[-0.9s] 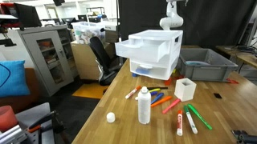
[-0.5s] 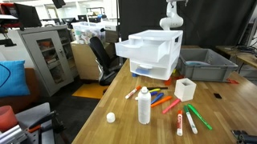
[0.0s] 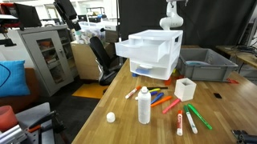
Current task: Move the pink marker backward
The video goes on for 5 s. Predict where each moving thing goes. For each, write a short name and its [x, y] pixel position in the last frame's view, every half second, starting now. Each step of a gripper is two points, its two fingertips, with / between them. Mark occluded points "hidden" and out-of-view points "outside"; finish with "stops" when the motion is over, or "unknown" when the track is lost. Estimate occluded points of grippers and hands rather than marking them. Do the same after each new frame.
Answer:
gripper: [79, 29]/[73, 28] [92, 51]/[83, 47] [92, 52]/[83, 48] [105, 73]/[93, 68] [110, 86]/[97, 83] [110, 85]/[97, 82] [125, 84]/[111, 83] [130, 89]/[116, 88] [132, 93]/[120, 92] [130, 96]/[121, 93] [130, 96]/[123, 93]

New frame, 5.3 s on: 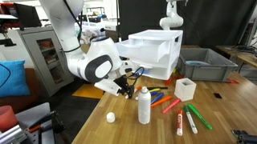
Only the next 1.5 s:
white marker with orange-red cap: [133, 92] [131, 91] [131, 92] [122, 87]
gripper: [131, 96]/[123, 94] [128, 95]/[125, 94] [128, 96]/[126, 96] [117, 91]/[115, 90]

